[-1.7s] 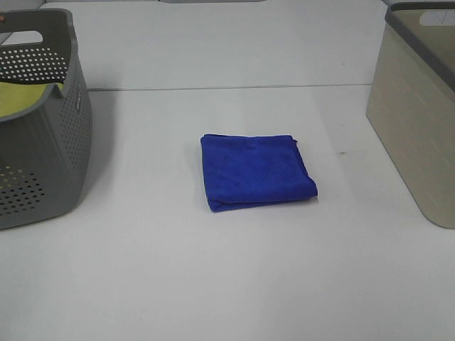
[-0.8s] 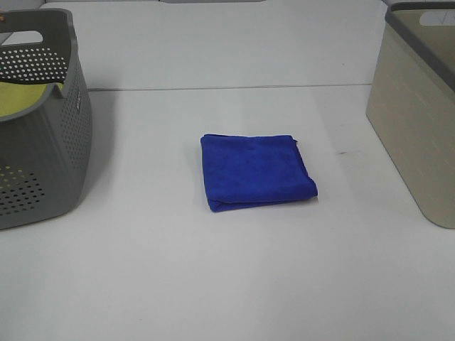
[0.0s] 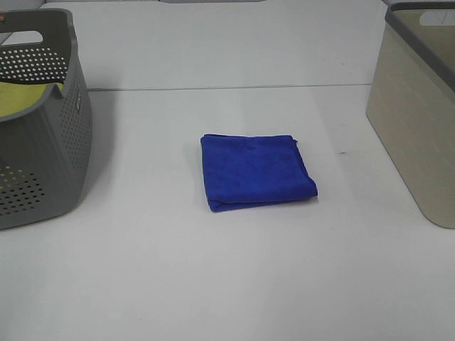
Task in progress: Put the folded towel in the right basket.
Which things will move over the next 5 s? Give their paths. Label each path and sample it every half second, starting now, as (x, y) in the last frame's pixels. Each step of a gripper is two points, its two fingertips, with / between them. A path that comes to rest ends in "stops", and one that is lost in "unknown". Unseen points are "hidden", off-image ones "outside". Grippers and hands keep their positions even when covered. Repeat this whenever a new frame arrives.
folded blue towel: (256, 171) (256, 171) (256, 171) (256, 171) (256, 171) (256, 171) (256, 171) (256, 171) (256, 171) (256, 171) (243, 170)
black robot gripper: outside outside outside outside outside outside outside (320, 47)/(358, 84) (285, 113)/(326, 136) (276, 150)/(315, 169) (257, 168)/(295, 182)

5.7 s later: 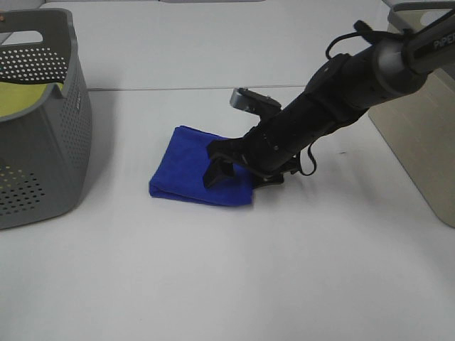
folded blue towel: (208, 168) (193, 170) (188, 170) hidden hidden hidden hidden hidden hidden hidden hidden
black robot gripper: (206, 183)/(241, 189) (207, 199)/(217, 200) (207, 175)/(214, 176) outside outside outside outside outside outside outside outside

